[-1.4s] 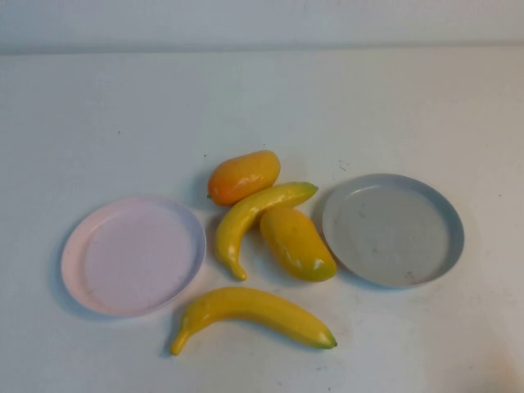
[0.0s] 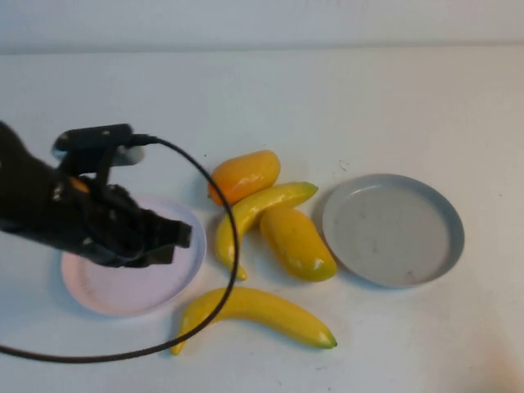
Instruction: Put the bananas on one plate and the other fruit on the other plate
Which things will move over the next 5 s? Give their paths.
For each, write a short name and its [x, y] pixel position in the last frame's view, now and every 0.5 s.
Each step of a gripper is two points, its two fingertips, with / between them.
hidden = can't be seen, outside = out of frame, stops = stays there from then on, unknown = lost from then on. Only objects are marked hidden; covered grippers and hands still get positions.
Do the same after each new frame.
yellow mango with green tip: [298, 244] [299, 244] [299, 243] [300, 243] [295, 245] [295, 246] [263, 210] [180, 207] [115, 234] [111, 247] [100, 249]
robot's left gripper: [165, 255]/[165, 255] [272, 253]/[272, 253] [270, 245]/[317, 254] [279, 246]/[332, 247] [275, 246]/[325, 250] [281, 241]/[320, 248] [250, 197]/[289, 213] [153, 206]/[192, 229] [92, 211]/[133, 225] [98, 234]/[135, 251] [97, 180]/[146, 202]

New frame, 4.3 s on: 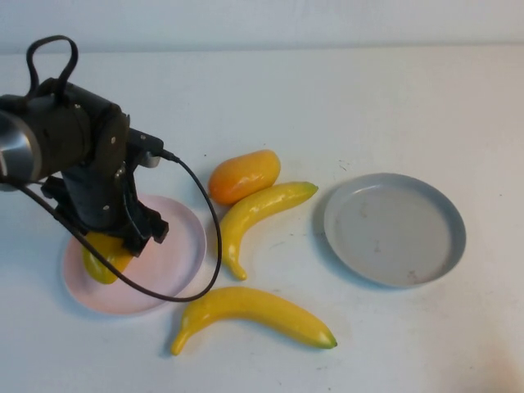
yellow mango with green tip: [113, 243] [107, 253] [93, 245] stops
orange mango: [244, 177] [244, 177] [244, 177] [244, 177] [244, 178] [244, 178] [238, 162] [199, 147] [169, 170] [158, 214] [147, 258]
robot's left gripper: [97, 232]/[135, 247] [89, 223]/[138, 244] [167, 144]/[207, 168] [221, 145]/[250, 174] [240, 147]/[266, 179] [241, 160]/[259, 183] [238, 159]/[259, 178] [201, 120]/[236, 126] [128, 203]/[167, 213] [123, 231]/[168, 245] [136, 190]/[167, 198]

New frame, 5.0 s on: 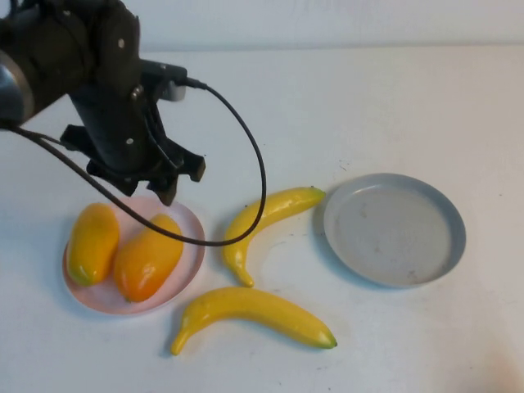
robot's left gripper: [136, 190]/[167, 198] [97, 169]/[98, 169] [69, 274]/[70, 274] [76, 232]/[76, 233] outside outside stops
robot's right gripper: outside outside outside outside outside outside outside outside outside outside [447, 236]/[447, 236]

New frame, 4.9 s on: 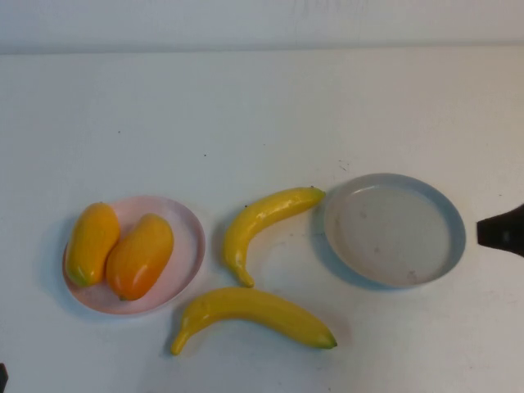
long yellow banana: [252, 313] [252, 313] [252, 313] [252, 313] [252, 313] [256, 318] [298, 242] [400, 201] [411, 203] [407, 209] [407, 210]
robot's right gripper: [486, 233]/[486, 233] [317, 266]/[317, 266] [291, 303]/[301, 282] [259, 330]/[270, 298] [263, 324]/[273, 294] [268, 327]/[275, 304] [310, 256]/[325, 236] [429, 200]/[453, 194] [415, 220]/[436, 215] [413, 225]/[445, 216] [368, 147]/[393, 136]

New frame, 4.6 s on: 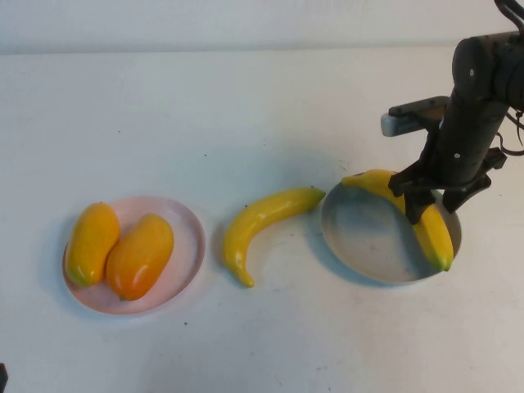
curved yellow banana: [262, 221] [262, 221] [262, 221] [262, 221] [262, 221] [265, 210] [282, 153] [298, 96] [353, 136] [399, 179] [387, 215]
robot's right gripper: [413, 219]/[444, 210] [343, 137]/[365, 125] [263, 171]/[262, 139] [278, 210]/[270, 180] [284, 219]/[276, 190] [283, 220]/[276, 197] [286, 184]/[282, 162] [321, 121]/[341, 106] [339, 131]/[365, 126] [409, 205]/[437, 202] [397, 237]/[426, 233]

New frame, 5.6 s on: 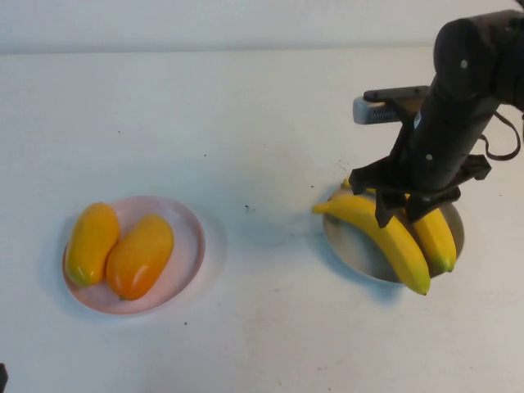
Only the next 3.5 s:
robot's right gripper: [384, 219]/[409, 216] [467, 224]/[467, 224] [522, 272]/[522, 271] outside outside outside outside outside

